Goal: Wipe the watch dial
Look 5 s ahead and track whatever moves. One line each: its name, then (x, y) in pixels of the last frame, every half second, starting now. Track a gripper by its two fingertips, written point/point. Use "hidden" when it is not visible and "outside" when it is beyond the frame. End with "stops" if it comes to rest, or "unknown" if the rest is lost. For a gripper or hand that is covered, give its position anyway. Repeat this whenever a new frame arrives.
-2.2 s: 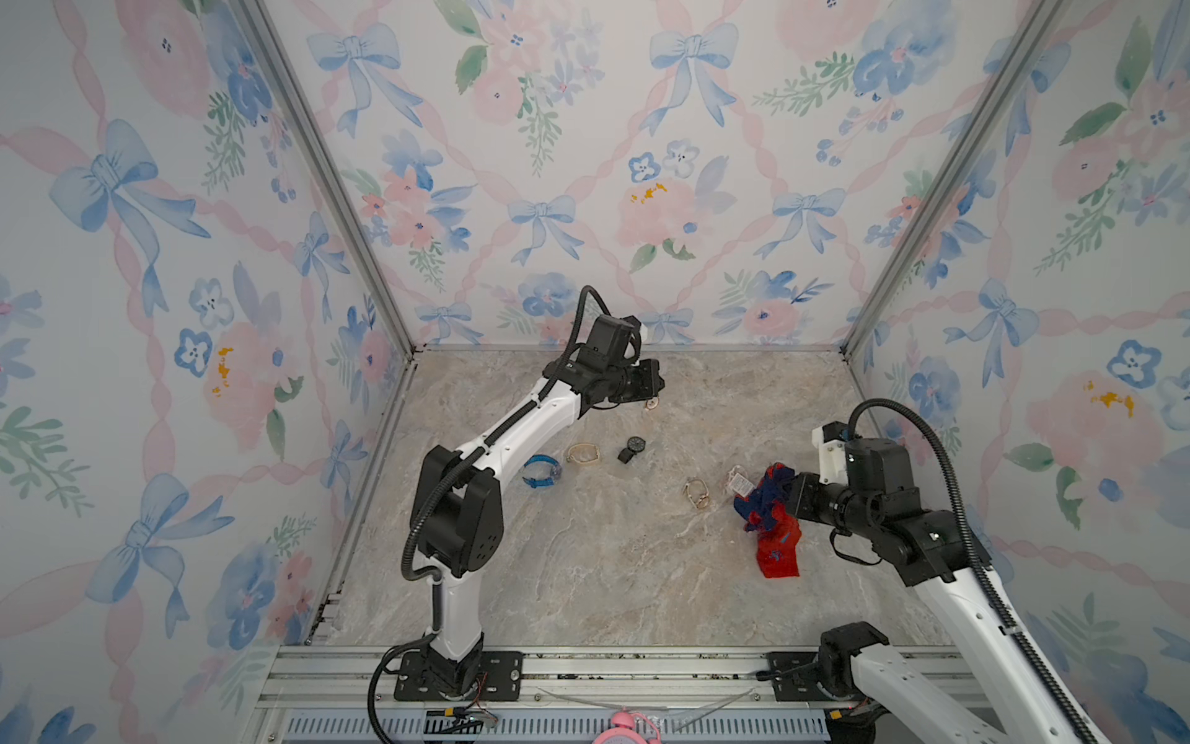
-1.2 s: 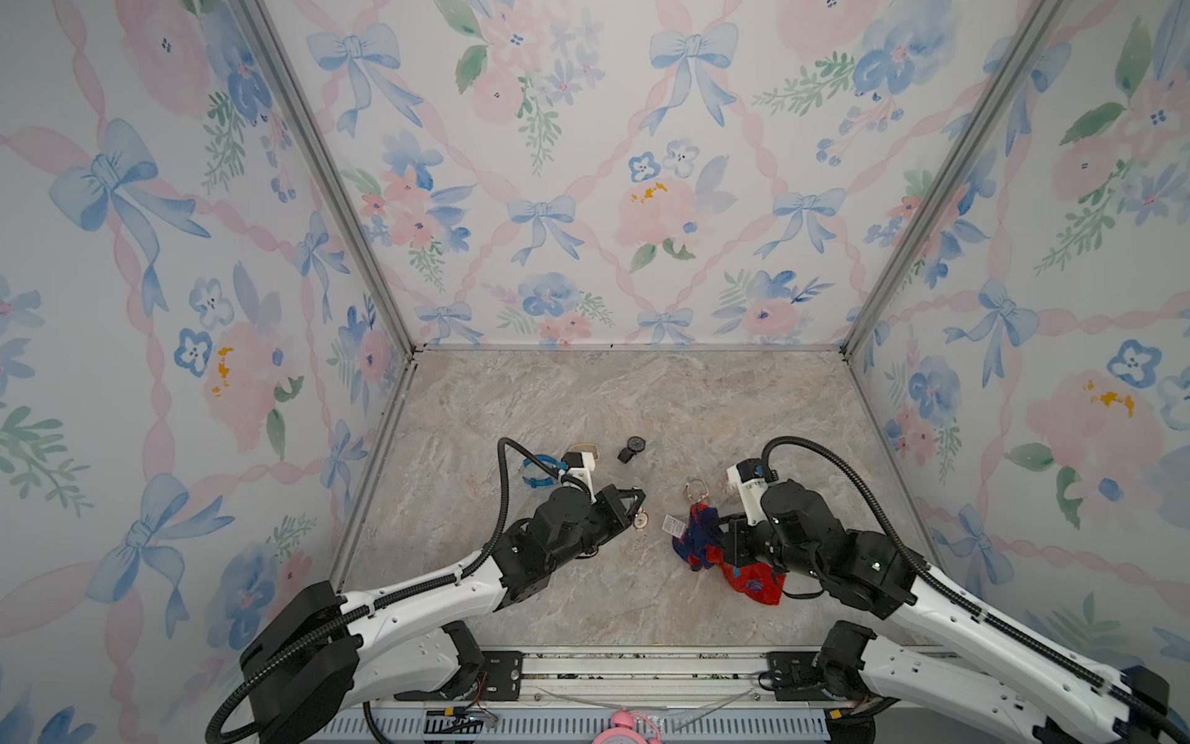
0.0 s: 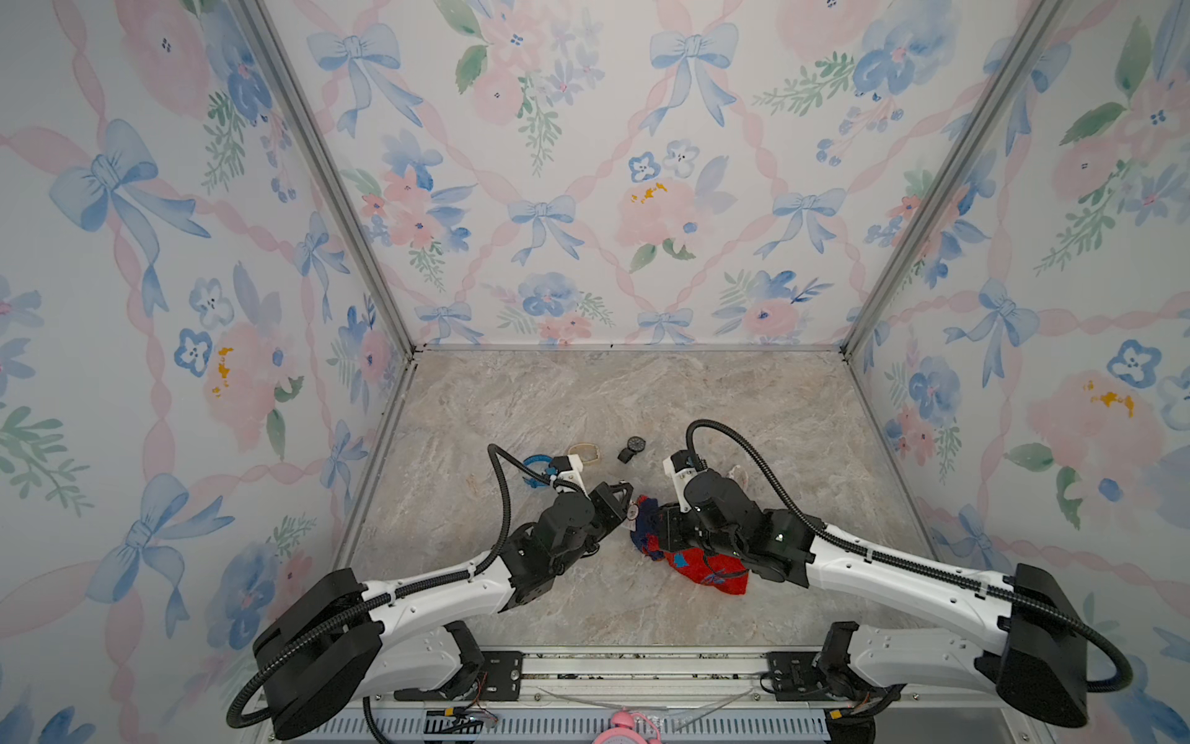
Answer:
red and navy cloth: (690, 547) (684, 546) (677, 545) (674, 546) (669, 545) stops

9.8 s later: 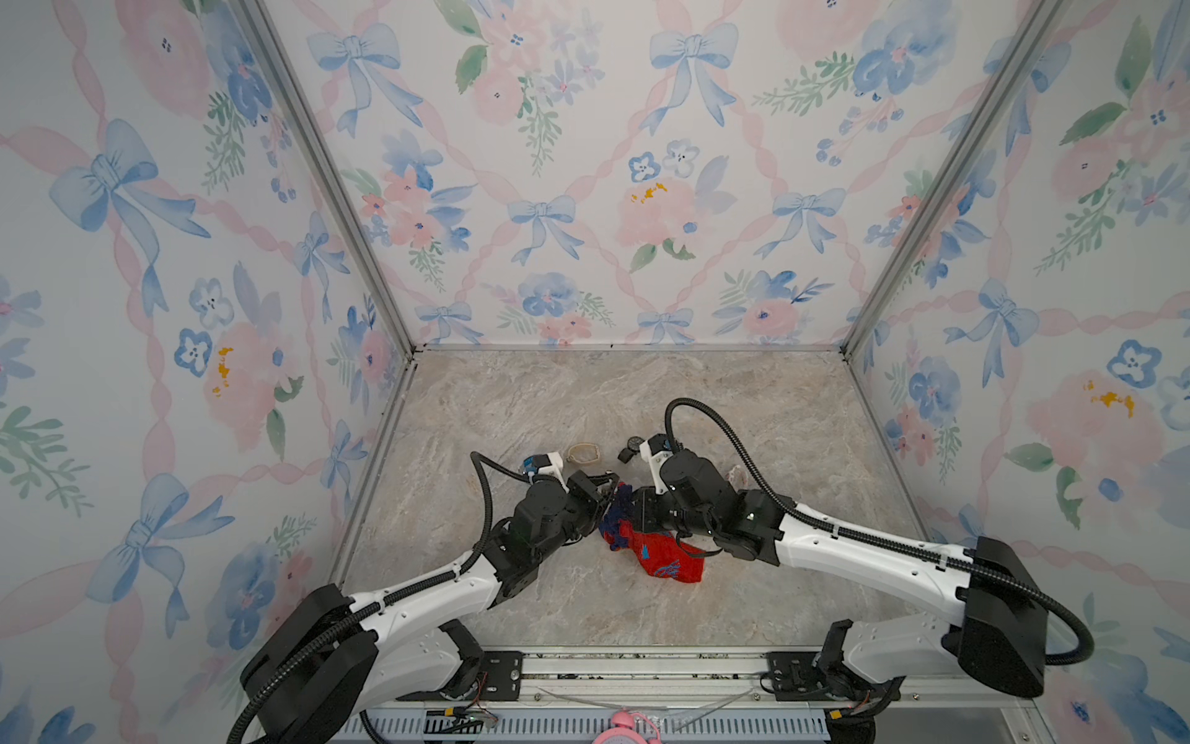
robot's left gripper: (617, 478)/(617, 478) (616, 480)/(616, 480) (616, 480)/(616, 480) (617, 481)/(617, 480) (621, 481)/(621, 480) (631, 484)/(631, 483) (643, 481)/(643, 480) stops
robot's right gripper: (621, 504)/(622, 504) (634, 505)/(635, 505) (624, 505)/(626, 505) (634, 502)/(635, 502) (638, 506)/(640, 506) (639, 502)/(640, 502) (656, 507)/(657, 507) (648, 510)/(650, 510) (645, 509)/(646, 509) (657, 507)/(658, 507) (645, 503)/(646, 503)

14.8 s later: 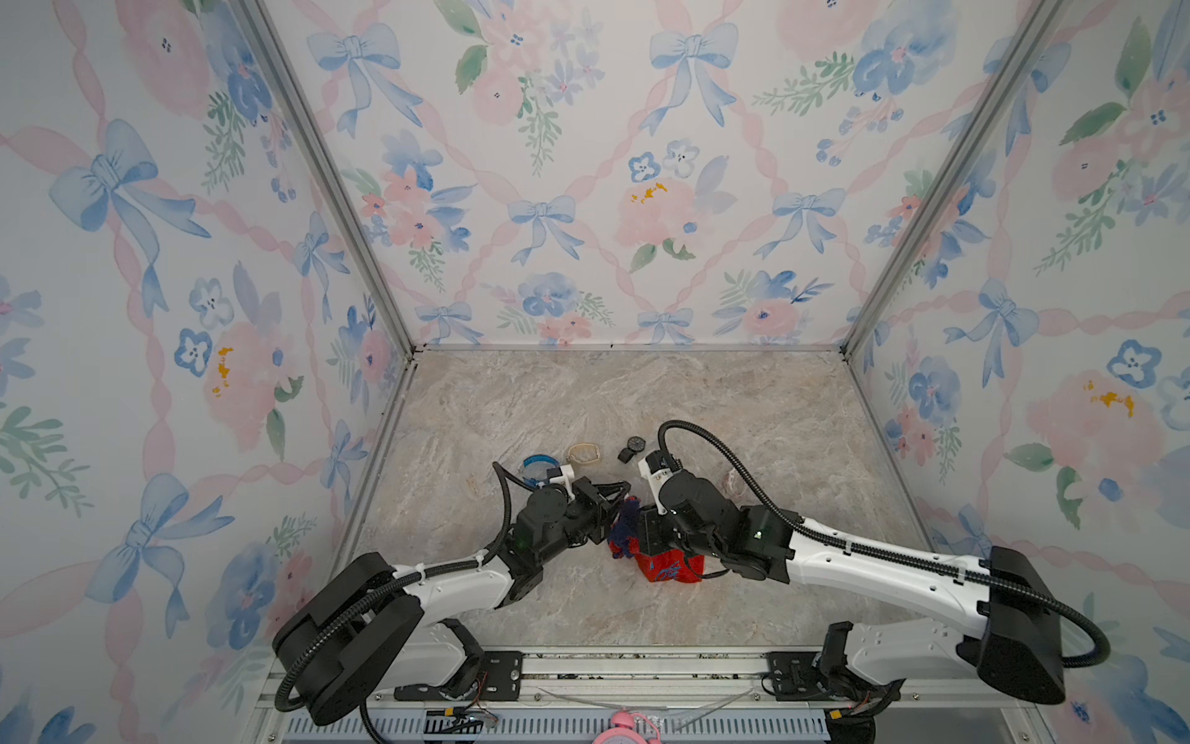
small rose-gold watch: (625, 502) (625, 502) (625, 503) (625, 502) (629, 507) (644, 509) (665, 502) (678, 502) stops
red and navy cloth: (654, 541) (654, 541) (654, 542) (653, 543) (674, 525) (744, 521) (777, 519) (781, 523) (773, 527) (764, 529) (755, 531)
robot's left gripper: (629, 487)/(629, 487) (629, 487)/(629, 487) (629, 487)/(629, 487) (629, 487)/(629, 487) (629, 487)/(629, 487) (646, 493)/(646, 493) (671, 486)/(671, 486) (683, 494)/(684, 494) (681, 499)/(697, 490) (675, 475)/(697, 472) (629, 447)/(647, 450)
robot's right gripper: (628, 519)/(630, 519) (630, 518)/(631, 518) (633, 517)/(634, 517) (631, 522)/(632, 521) (677, 494)/(679, 494) (758, 481)/(760, 481) (792, 483)/(793, 483) (796, 490)/(797, 491) (792, 494)/(793, 494) (783, 494)/(784, 494) (758, 497)/(759, 498)

